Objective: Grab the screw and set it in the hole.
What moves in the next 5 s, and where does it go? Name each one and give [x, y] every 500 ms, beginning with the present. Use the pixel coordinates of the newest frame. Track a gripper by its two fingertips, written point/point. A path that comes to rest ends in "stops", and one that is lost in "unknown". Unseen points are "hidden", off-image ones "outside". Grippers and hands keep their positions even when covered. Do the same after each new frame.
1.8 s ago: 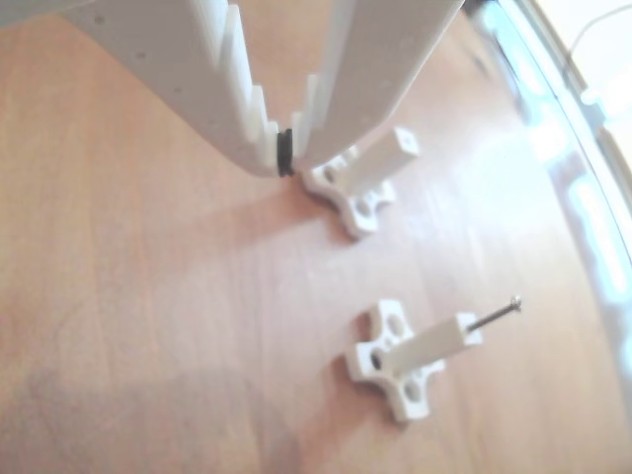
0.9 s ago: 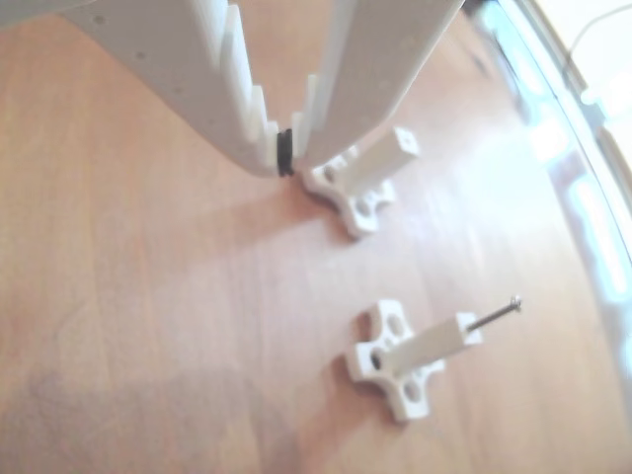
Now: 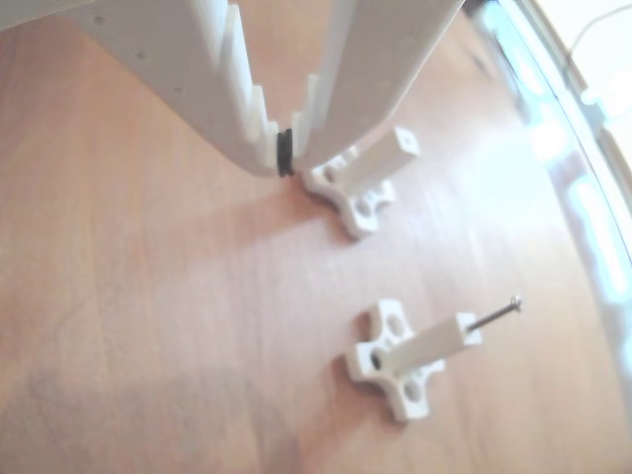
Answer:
metal screw: [492, 316] [494, 322] [510, 286] [455, 275] [400, 263] [345, 252] [334, 238] [324, 224] [314, 210] [313, 203] [312, 196]
white two-finger gripper: [283, 176]/[290, 175] [283, 176]/[290, 175] [283, 177]/[290, 176] [283, 178]/[299, 178] [283, 179]/[307, 180] [283, 181]/[315, 182] [283, 180]/[328, 182] [283, 180]/[341, 182] [283, 180]/[354, 183] stops

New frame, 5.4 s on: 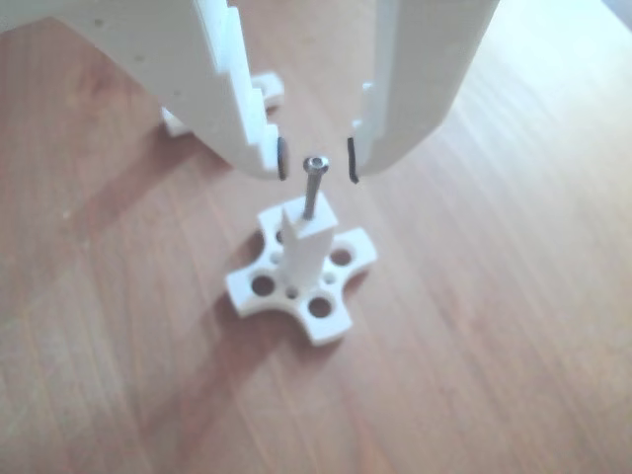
metal screw: [313, 189] [318, 180] [326, 166] [329, 163] [320, 167] [305, 172] [302, 168] [300, 162] [295, 163] [290, 164] [290, 164]
white two-finger gripper: [283, 179]/[355, 182] [283, 178]/[355, 181] [283, 178]/[355, 181] [283, 178]/[353, 181] [283, 179]/[348, 181] [283, 180]/[342, 182] [283, 179]/[332, 181] [283, 178]/[322, 179] [283, 178]/[308, 179] [283, 180]/[300, 180] [283, 181]/[300, 180]

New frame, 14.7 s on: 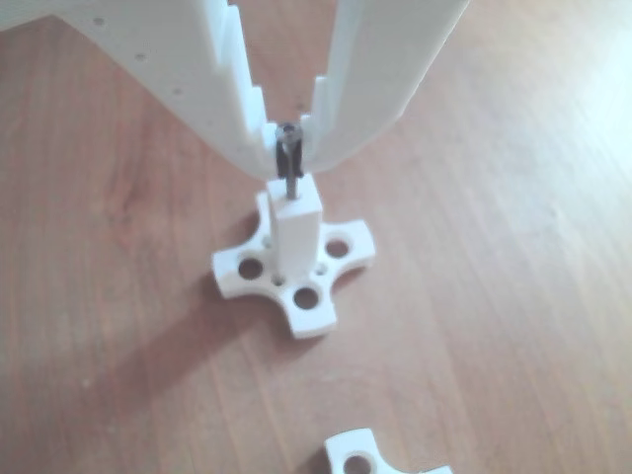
metal screw: [290, 161] [290, 161] [294, 159] [325, 159] [395, 131] [417, 159] [390, 173] [394, 203] [444, 146] [436, 126] [406, 144]
white two-finger gripper: [283, 178]/[300, 177] [283, 178]/[300, 177] [283, 177]/[305, 177] [283, 178]/[339, 179] [283, 178]/[480, 170] [283, 179]/[590, 150] [283, 178]/[609, 144] [283, 177]/[547, 161] [283, 177]/[436, 173] [283, 176]/[339, 178] [283, 176]/[290, 175]

